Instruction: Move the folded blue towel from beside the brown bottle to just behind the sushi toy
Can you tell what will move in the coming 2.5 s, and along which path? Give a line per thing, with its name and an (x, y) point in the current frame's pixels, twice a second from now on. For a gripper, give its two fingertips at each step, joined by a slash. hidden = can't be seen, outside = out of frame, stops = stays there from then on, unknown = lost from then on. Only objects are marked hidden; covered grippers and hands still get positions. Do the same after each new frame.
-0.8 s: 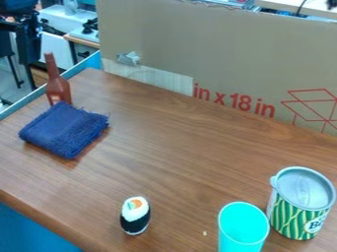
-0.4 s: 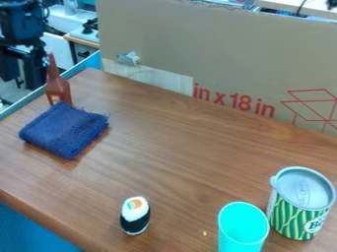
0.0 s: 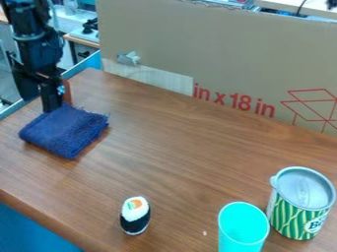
folded blue towel: (64, 130) (76, 139) (87, 149) (103, 159) (141, 173) (137, 172)
black robot gripper: (29, 99)/(53, 110) (49, 117)/(71, 129) (68, 134)/(90, 147) (90, 151)/(113, 164) (127, 164)/(153, 178) (97, 145)/(124, 154)

